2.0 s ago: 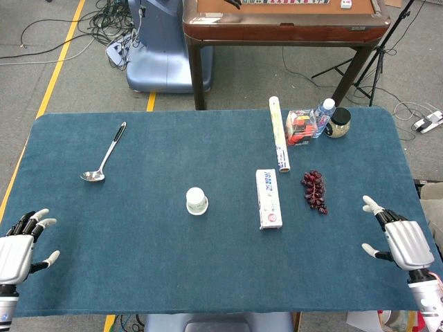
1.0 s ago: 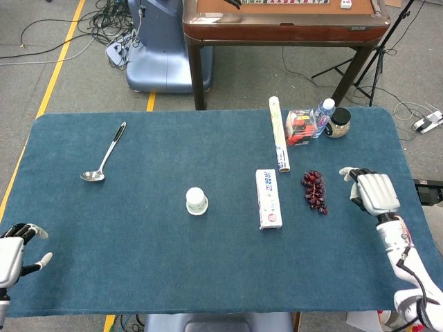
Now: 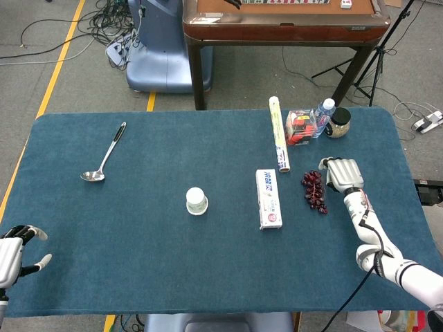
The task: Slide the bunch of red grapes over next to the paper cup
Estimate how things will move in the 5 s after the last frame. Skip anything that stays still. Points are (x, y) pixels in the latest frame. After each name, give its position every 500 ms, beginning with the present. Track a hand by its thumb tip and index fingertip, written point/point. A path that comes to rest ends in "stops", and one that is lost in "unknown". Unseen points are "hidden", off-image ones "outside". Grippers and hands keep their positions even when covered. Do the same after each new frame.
bunch of red grapes: (315, 192) (315, 192) (315, 194) (315, 200) (317, 213) (320, 228) (327, 241) stops
right robot hand: (327, 183)/(320, 168) (319, 182)/(311, 169) (315, 185)/(307, 172) (317, 192)/(307, 180) (318, 203)/(307, 192) (320, 219)/(308, 209) (324, 235)/(311, 224) (329, 238)/(315, 224) (342, 232)/(329, 206) (346, 232)/(329, 196) (336, 236)/(317, 202)

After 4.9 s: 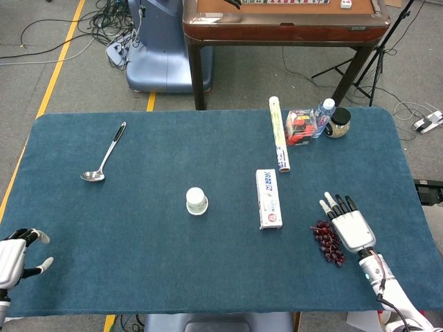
bunch of red grapes: (329, 243) (314, 243) (301, 244) (286, 245) (273, 246) (264, 245) (262, 248) (262, 248) (262, 248) (260, 248) (240, 243)
right robot hand: (338, 235)/(320, 201) (324, 240)/(304, 205) (312, 244)/(290, 207) (297, 248)/(275, 211) (280, 252)/(255, 218) (266, 254)/(240, 221) (261, 260)/(235, 227) (282, 262)/(255, 226) (296, 257)/(268, 218) (286, 251)/(260, 216) (264, 244)/(239, 210)

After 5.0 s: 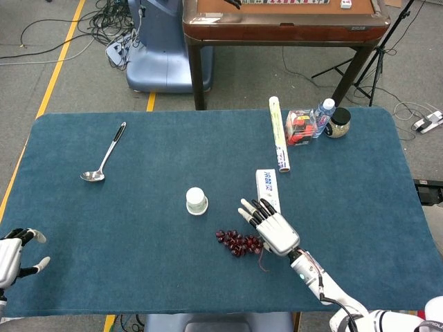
bunch of red grapes: (240, 243) (241, 243) (241, 243) (241, 243) (239, 242) (237, 236) (235, 227) (235, 218) (235, 210) (236, 206) (238, 206)
left robot hand: (49, 258)/(45, 241) (49, 258)/(46, 242) (48, 257)/(44, 242) (44, 256)/(39, 240) (39, 255)/(34, 239) (37, 255)/(32, 239) (36, 255)/(31, 239) (35, 255)/(30, 239) (33, 255)/(27, 239) stops
right robot hand: (264, 244)/(239, 210) (277, 246)/(251, 210) (262, 253)/(235, 219) (248, 255)/(221, 224) (239, 249)/(214, 219) (235, 236)/(213, 204) (232, 223)/(211, 191) (230, 211)/(212, 179) (229, 200)/(213, 167) (230, 193)/(215, 156) (231, 192)/(216, 152)

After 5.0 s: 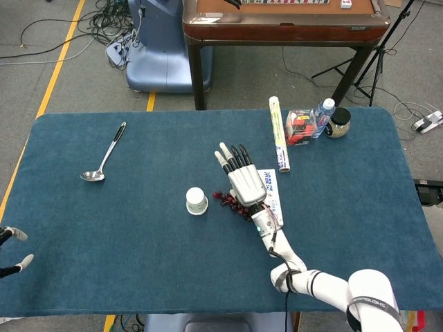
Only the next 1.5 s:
left robot hand: (33, 255)/(26, 239) (40, 257)/(35, 240) (50, 257)/(46, 239) (57, 259)/(55, 240)
right robot hand: (231, 192)/(216, 152) (279, 192)/(260, 149) (343, 216)/(330, 171) (386, 240)/(392, 190)

